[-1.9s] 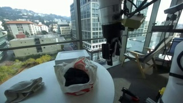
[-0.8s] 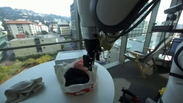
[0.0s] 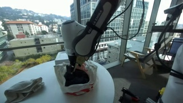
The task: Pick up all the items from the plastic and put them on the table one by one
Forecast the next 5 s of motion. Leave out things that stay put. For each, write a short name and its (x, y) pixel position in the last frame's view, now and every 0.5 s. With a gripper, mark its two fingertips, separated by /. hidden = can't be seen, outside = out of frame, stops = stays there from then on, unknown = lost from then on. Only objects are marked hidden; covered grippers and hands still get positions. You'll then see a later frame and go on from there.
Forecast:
black cloth: (76, 78) (76, 78) (76, 78) (77, 77) (77, 72) (62, 62) (47, 56) hidden hidden (47, 102) (47, 102)
gripper: (79, 66)/(73, 74) (83, 73)/(77, 81) (82, 78)/(79, 82) (83, 77)/(81, 79) (82, 63)/(80, 64) (71, 39)/(69, 41) (19, 18)/(13, 22) (20, 83)/(16, 88) (36, 101)/outside (47, 64)/(33, 80) (81, 54)/(69, 65)

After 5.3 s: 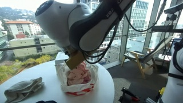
pale peach cloth: (78, 77) (78, 77) (78, 77) (78, 78) (77, 79) (76, 77) (75, 70) (67, 61) (45, 69) (44, 98) (45, 101)
gripper: (87, 58)/(76, 67) (85, 63)/(75, 69) (85, 69)/(76, 74) (82, 73)/(74, 78) (81, 77)/(76, 80) (79, 77)/(77, 78) (79, 65)/(77, 67) (75, 51)/(72, 53) (42, 56)/(38, 59) (45, 101)/outside (39, 88)/(27, 101)

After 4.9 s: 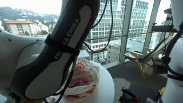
pale peach cloth: (46, 101) (44, 101) (41, 101) (39, 101) stops
dark pink cloth: (80, 82) (80, 82) (80, 82) (80, 82) (80, 82) (80, 82) (80, 83) (78, 80) (77, 77) (75, 63) (70, 55)
gripper: (41, 98)/outside (54, 59)/(39, 70) (84, 56)/(72, 63) (87, 67)/(77, 74) (88, 73)/(79, 79) (83, 77)/(74, 83) (81, 81)/(73, 85) (77, 82)/(73, 83) (75, 68)/(73, 69) (78, 56)/(76, 57) (64, 34)/(62, 36)

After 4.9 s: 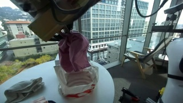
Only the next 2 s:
dark pink cloth: (73, 52) (48, 77) (34, 93) (36, 96) (37, 98)
gripper: (69, 37)/(67, 39) (27, 43)/(23, 45) (31, 90)/(27, 94) (34, 83)/(20, 95) (46, 68)/(27, 83)

